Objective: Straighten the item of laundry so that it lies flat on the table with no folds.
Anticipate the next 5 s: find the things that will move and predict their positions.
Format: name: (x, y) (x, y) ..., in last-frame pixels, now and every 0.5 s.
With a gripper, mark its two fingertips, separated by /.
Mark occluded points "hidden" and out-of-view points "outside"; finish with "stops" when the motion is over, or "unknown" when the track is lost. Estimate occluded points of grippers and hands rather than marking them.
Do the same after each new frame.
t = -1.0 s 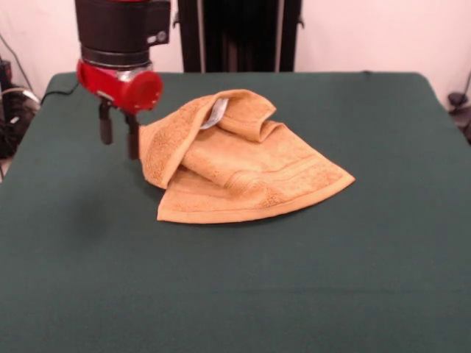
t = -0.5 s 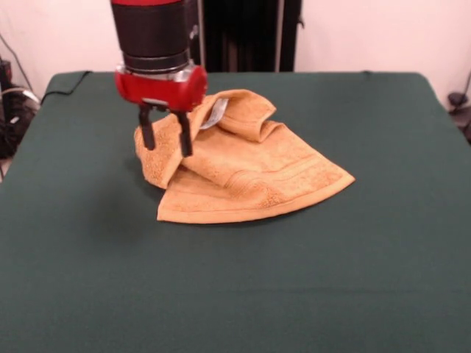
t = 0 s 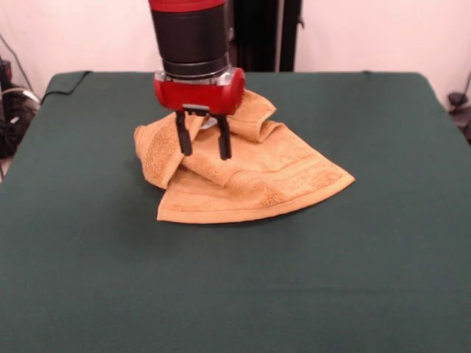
gripper: (223, 159)/(195, 155) (249, 158)/(220, 155) (237, 151)/(209, 147) (206, 127)/(180, 122) (177, 111)/(154, 104) (173, 111)/(151, 103) (195, 119)/(172, 113) (201, 122)/(179, 115) (207, 127)/(185, 121) (198, 120)/(176, 114) (183, 100)/(161, 92)

